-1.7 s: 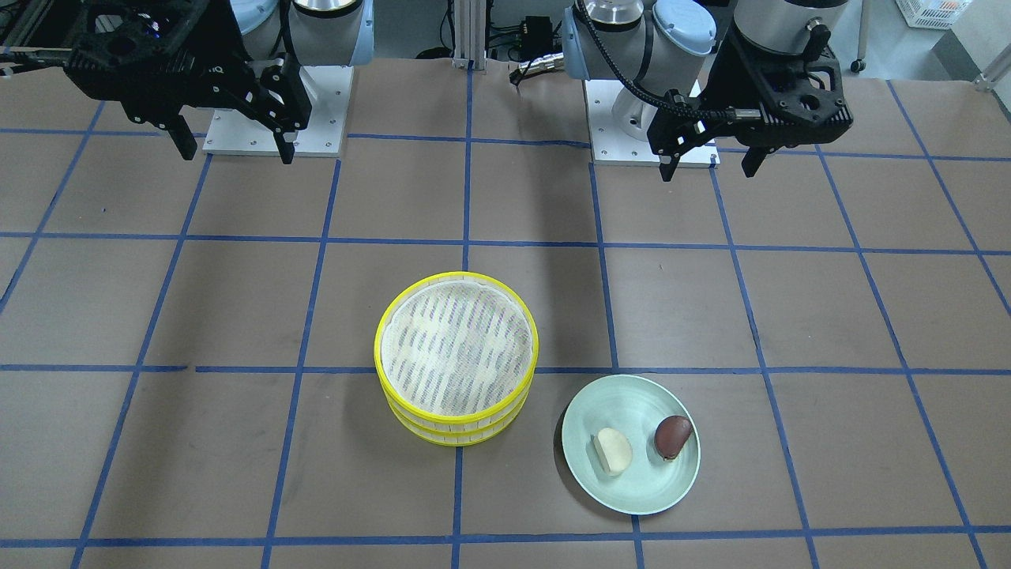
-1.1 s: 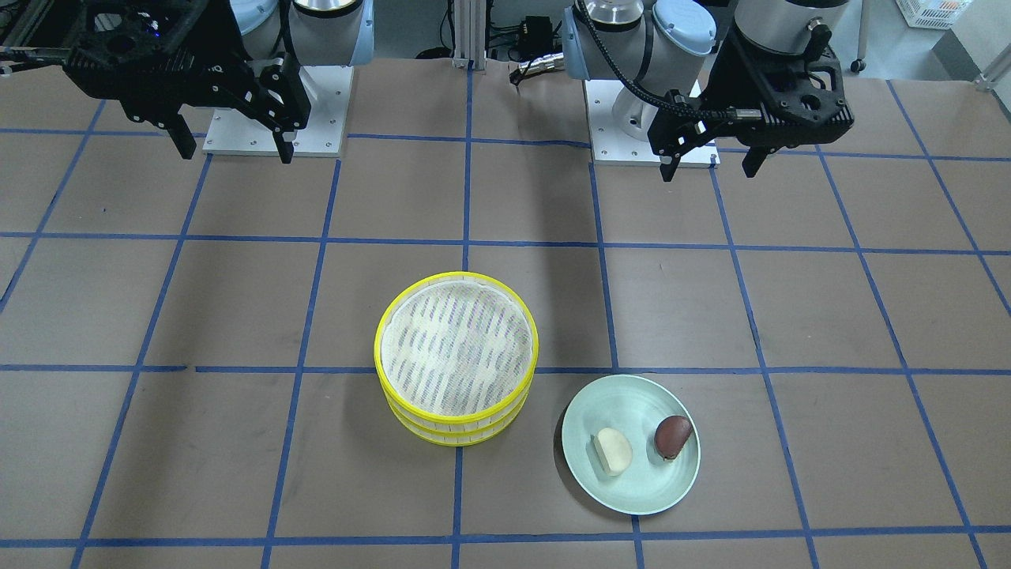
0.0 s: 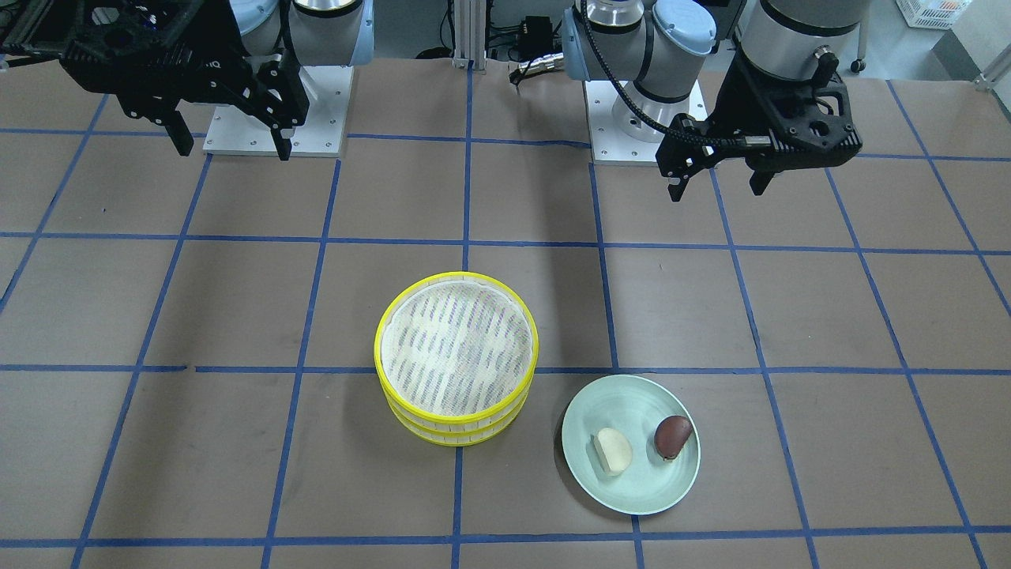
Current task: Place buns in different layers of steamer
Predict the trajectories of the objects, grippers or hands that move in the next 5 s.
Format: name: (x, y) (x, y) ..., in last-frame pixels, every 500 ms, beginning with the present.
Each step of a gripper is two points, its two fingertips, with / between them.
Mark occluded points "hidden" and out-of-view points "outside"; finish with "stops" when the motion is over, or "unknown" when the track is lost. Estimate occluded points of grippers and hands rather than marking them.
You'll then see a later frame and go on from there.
yellow-rimmed steamer layer: (457, 352) (457, 352) (457, 352) (457, 352) (457, 352) (452, 346) (447, 336) (433, 318) (383, 260) (333, 202) (300, 164)
white bun: (611, 450) (611, 450) (611, 450) (611, 450) (611, 450) (613, 452) (615, 454) (616, 455) (613, 453) (611, 452) (587, 438)
robot's left gripper: (749, 190)/(676, 197) (753, 203)/(679, 210) (756, 267)/(683, 277) (733, 357)/(665, 367) (693, 414)/(631, 424) (669, 429)/(613, 439) (655, 442)/(601, 454) (644, 445)/(592, 457) (632, 448)/(596, 457) (626, 453)/(615, 455) (586, 430)/(580, 430)
robot's right gripper: (284, 157)/(193, 153) (284, 157)/(193, 153) (285, 158)/(194, 153) (316, 228)/(232, 226) (393, 340)/(323, 343) (400, 354)/(340, 356) (374, 351)/(364, 351) (350, 313)/(344, 313) (244, 208)/(237, 208) (206, 153)/(198, 152) (203, 150)/(196, 149)

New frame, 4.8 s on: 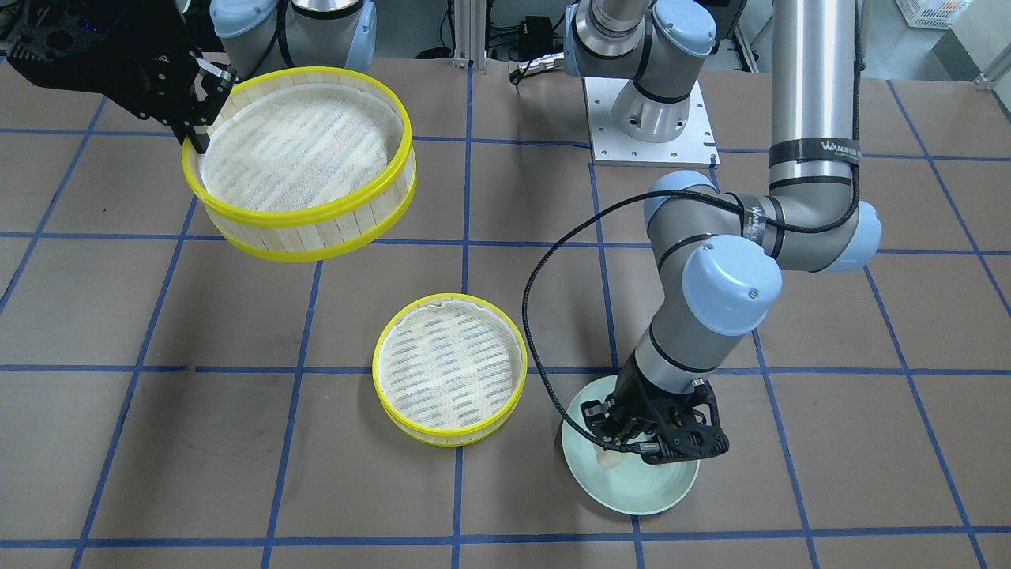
yellow-rimmed steamer layer: (300, 164) (300, 164) (300, 164) (300, 164) (301, 166) (313, 183) (377, 262) (441, 340) (450, 352) stops
white bun: (610, 450) (545, 416) (480, 382) (448, 382) (431, 394) (419, 403) hidden hidden hidden hidden hidden
robot's left gripper: (614, 442)/(606, 443) (528, 404)/(522, 404) (474, 373)/(467, 372) (473, 360)/(441, 357) (519, 367)/(454, 360) (591, 393)/(524, 387) (657, 405)/(589, 398) (699, 416)/(632, 403) (695, 426)/(632, 407) (697, 441)/(638, 415) (705, 456)/(648, 426)
robot's right gripper: (203, 150)/(196, 149) (202, 150)/(195, 149) (203, 150)/(195, 149) (203, 150)/(195, 149) (203, 152)/(196, 151) (206, 163)/(198, 162) (269, 266)/(262, 266) (353, 345)/(347, 345) (362, 360)/(356, 360) (372, 360)/(367, 361) (375, 357)/(369, 357)

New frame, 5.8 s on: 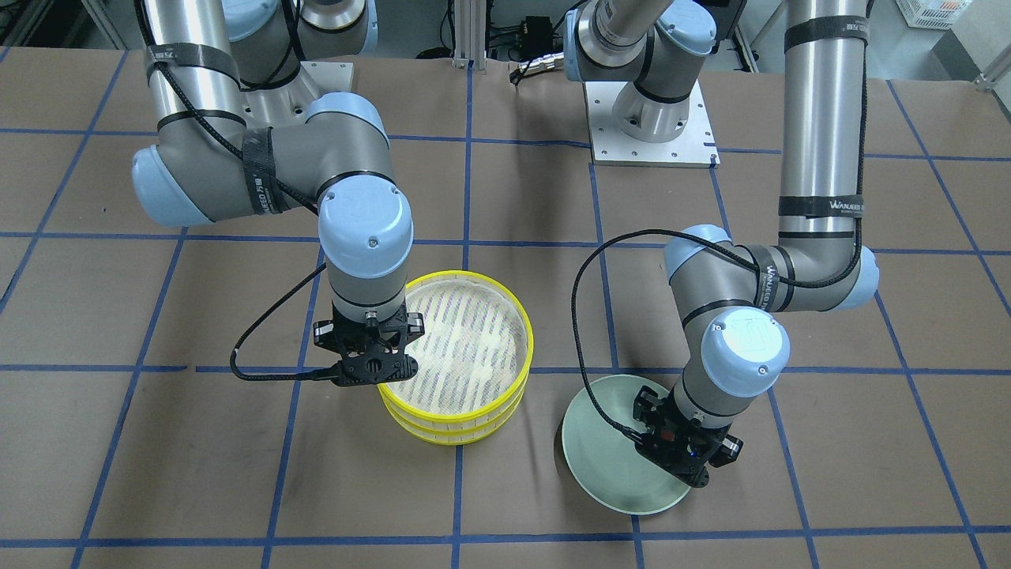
brown bun: hidden hidden hidden (605, 425) (527, 387) (484, 377) (458, 377) (436, 378) (434, 380) stops
robot's left gripper: (693, 455)/(648, 429) (678, 449)/(665, 441) (668, 449)/(660, 445) (617, 428)/(609, 426) (533, 385)/(525, 383) (471, 356)/(462, 355) (486, 341)/(434, 335) (515, 336)/(447, 327) (590, 322)/(519, 313) (676, 293)/(602, 284) (720, 245)/(645, 239)
robot's right gripper: (376, 353)/(368, 354) (390, 347)/(338, 352) (381, 260)/(303, 265) (342, 177)/(254, 179) (333, 171)/(245, 171) stops

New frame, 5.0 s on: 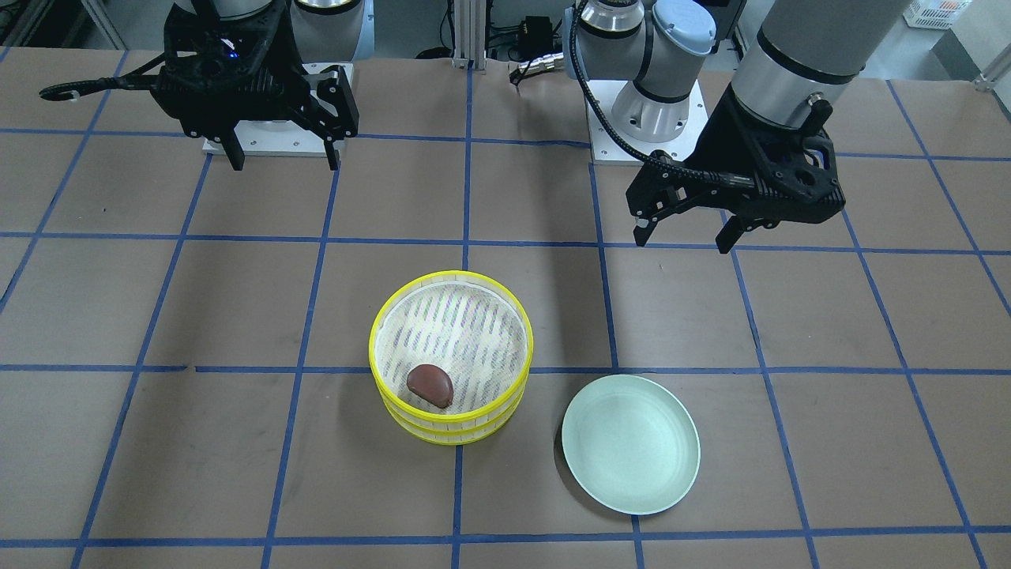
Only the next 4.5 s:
robot's left gripper: (717, 247)/(642, 241) (748, 210)/(670, 207) (747, 194)/(670, 190) (746, 194)/(669, 190) (744, 195)/(667, 192) stops
robot's right gripper: (332, 167)/(245, 168) (296, 181)/(207, 178) (282, 183)/(193, 178) stops

